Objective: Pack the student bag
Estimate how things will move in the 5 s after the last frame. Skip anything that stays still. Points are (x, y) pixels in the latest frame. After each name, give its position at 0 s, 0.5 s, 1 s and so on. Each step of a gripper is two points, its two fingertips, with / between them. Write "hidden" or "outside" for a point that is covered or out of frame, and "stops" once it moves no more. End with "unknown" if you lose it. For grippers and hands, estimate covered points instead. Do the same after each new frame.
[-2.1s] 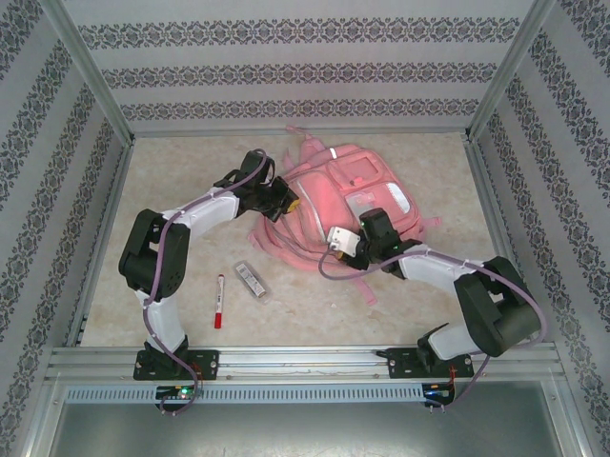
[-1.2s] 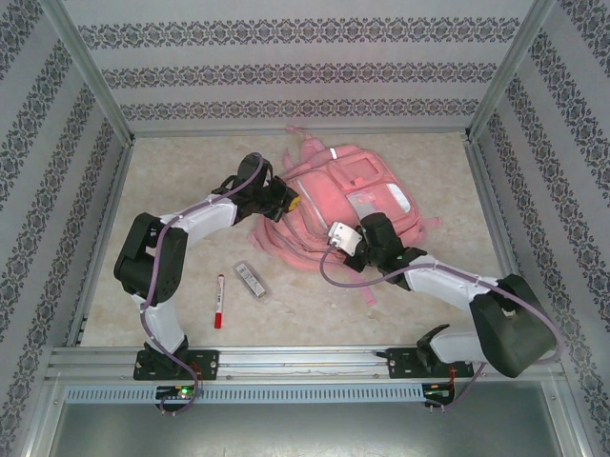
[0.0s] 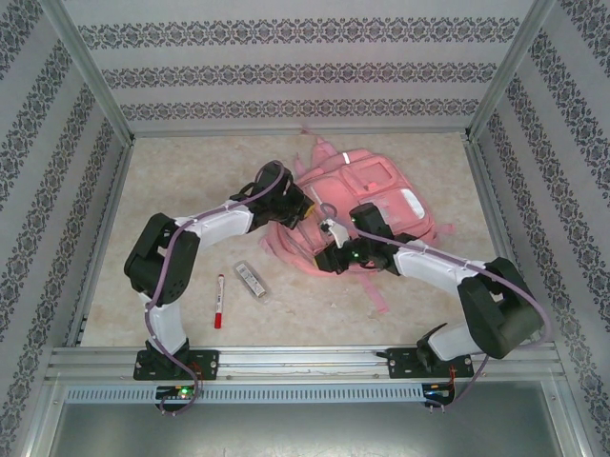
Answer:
pink backpack: (351, 211) (356, 211) (361, 211) (358, 209) (358, 209) (356, 210) (352, 213) (349, 215) (351, 217) (356, 221) (357, 222)
robot's left gripper: (312, 207)/(312, 207) (320, 214)/(320, 214) (320, 214)/(320, 214) (314, 217)/(323, 214) (322, 246)/(331, 252) (324, 231)/(329, 235) (311, 230)/(311, 230) (303, 227)/(303, 227) (316, 233)/(316, 233) (283, 209)/(283, 209) (294, 226)/(297, 230)
robot's right gripper: (313, 261)/(316, 259) (338, 258)/(340, 235) (348, 248)/(348, 239) (341, 234)/(341, 234) (335, 229)/(335, 229) (333, 229)/(333, 229) (334, 234)/(334, 234) (333, 248)/(335, 236) (328, 249)/(330, 242) (341, 259)/(341, 259) (332, 260)/(335, 242)

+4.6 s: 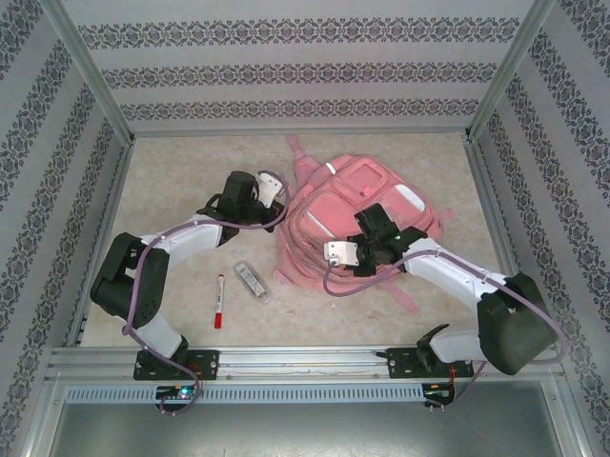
robot's left gripper: (287, 209)/(287, 209) (294, 224)/(298, 231) (295, 237)/(297, 245) (309, 239)/(309, 248) (317, 241)/(319, 249) (315, 236)/(319, 250) (315, 235)/(318, 246) (317, 237)/(317, 237) (285, 222)/(285, 222) (302, 235)/(302, 235) (298, 225)/(298, 225)
robot's right gripper: (344, 263)/(344, 260) (327, 259)/(331, 241) (328, 252)/(328, 252) (333, 243)/(333, 243) (333, 245)/(333, 245) (333, 244)/(333, 244) (332, 244)/(332, 244) (333, 244)/(333, 244) (335, 250)/(335, 248) (316, 249)/(324, 233) (322, 248)/(322, 247)

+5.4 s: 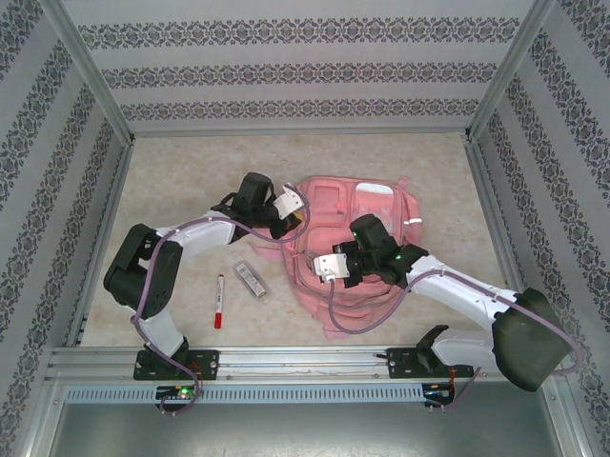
clear rectangular case with label: (252, 281) (252, 281) (252, 281) (252, 281) (252, 281) (256, 281) (268, 270) (326, 244) (394, 225) (396, 228) (392, 235)
robot's left gripper: (301, 218)/(301, 218) (285, 207)/(293, 219) (254, 210)/(273, 226) (214, 248)/(237, 242) (198, 280)/(216, 264) (188, 268)/(203, 249) (193, 250)/(209, 235) (255, 213)/(271, 222) (326, 241)/(324, 270) (323, 257)/(321, 274) (329, 259)/(329, 259)
robot's right gripper: (322, 269)/(322, 267) (320, 250)/(321, 249) (308, 264)/(313, 230) (271, 241)/(286, 219) (240, 274)/(260, 252) (249, 287)/(262, 267) (258, 287)/(266, 276) (315, 231)/(328, 228) (395, 222)/(408, 226) (392, 218)/(404, 222) (386, 224)/(397, 229)

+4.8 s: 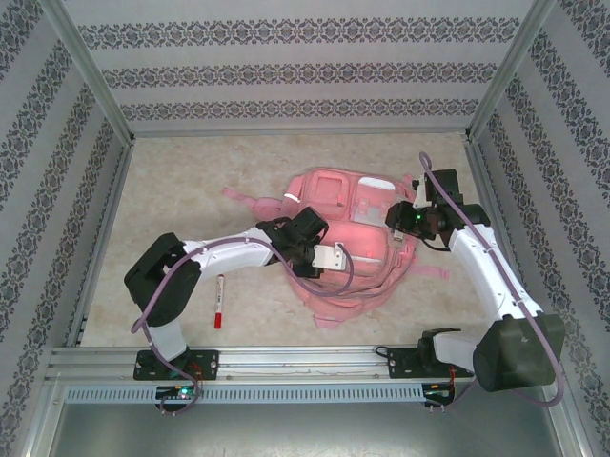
pink backpack: (349, 243) (348, 242) (348, 240) (332, 234) (324, 220) (327, 212) (328, 212) (328, 212) (327, 212) (325, 210) (323, 208)
clear rectangular case with label: (397, 229) (384, 242) (371, 256) (362, 243) (363, 228) (352, 217) (340, 211) (336, 210) hidden hidden hidden
robot's left gripper: (323, 266)/(323, 266) (336, 237)/(336, 237) (341, 217)/(342, 218) (335, 213)/(335, 213) (310, 201)/(310, 201) (340, 200)/(341, 200) (338, 201)/(338, 201) (338, 202)/(338, 202) (338, 204)/(338, 204) (328, 200)/(328, 200) (297, 203)/(307, 204)
robot's right gripper: (390, 219)/(402, 224) (385, 230)/(394, 236) (375, 252)/(380, 262) (360, 241)/(365, 252) (364, 215)/(368, 225) (352, 208)/(355, 219) (342, 200)/(349, 218) (344, 212)/(347, 217) (332, 214)/(332, 215) (348, 203)/(350, 211) (346, 221)/(358, 226)

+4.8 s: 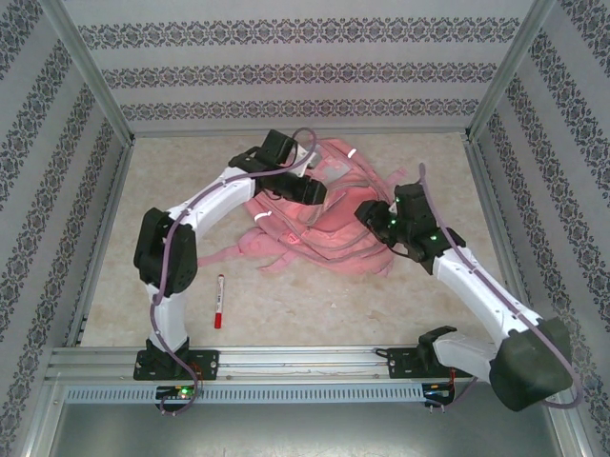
white marker with red cap: (219, 301) (219, 301) (219, 301) (221, 300) (243, 274) (267, 246) (289, 235) (349, 224) (420, 216) (417, 222) (407, 224)
robot's left gripper: (314, 196)/(324, 198) (247, 247)/(260, 244) (215, 286)/(231, 281) (218, 296)/(223, 294) (243, 256)/(245, 255) (267, 239)/(269, 237) (271, 242)/(279, 236) (313, 221)/(323, 224) (332, 229)/(344, 243) (341, 222)/(354, 239) (345, 216)/(345, 216)
robot's right gripper: (357, 212)/(366, 221) (330, 212)/(344, 211) (318, 211)/(332, 209) (314, 208)/(330, 207) (285, 236)/(302, 235) (266, 258)/(276, 258) (276, 248)/(278, 248) (356, 208)/(359, 209) (412, 220)/(415, 221) (408, 225)/(411, 227) (400, 227)/(402, 229)

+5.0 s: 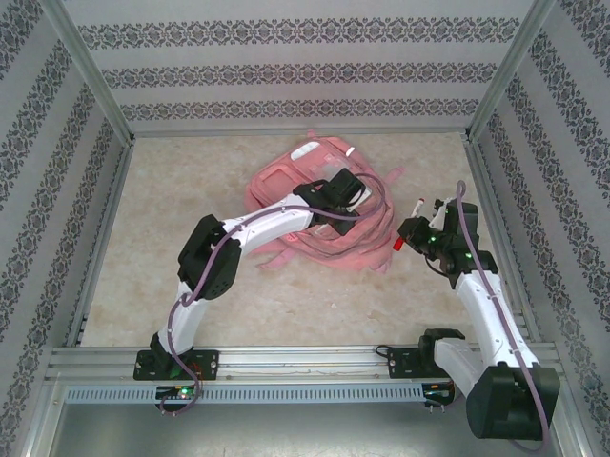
pink backpack: (323, 204) (322, 203) (322, 203) (322, 203) (316, 210) (307, 221) (297, 233) (295, 234) stops
white marker with red cap: (409, 225) (378, 222) (356, 211) hidden hidden hidden hidden hidden hidden hidden hidden
robot's left gripper: (344, 216)/(346, 217) (346, 205)/(346, 205) (344, 197)/(344, 197) (345, 195)/(351, 200) (320, 171)/(330, 178) (297, 185)/(306, 191) (270, 219)/(281, 225) (309, 240)/(310, 259) (311, 245)/(310, 263) (310, 253)/(310, 253) (313, 236)/(313, 236)
robot's right gripper: (401, 227)/(403, 229) (368, 224)/(369, 226) (342, 200)/(346, 209) (353, 203)/(360, 217) (380, 213)/(388, 226) (367, 204)/(371, 208) (329, 192)/(332, 194) (347, 193)/(356, 198) (351, 238)/(362, 245) (331, 256)/(341, 261) (317, 254)/(331, 255)

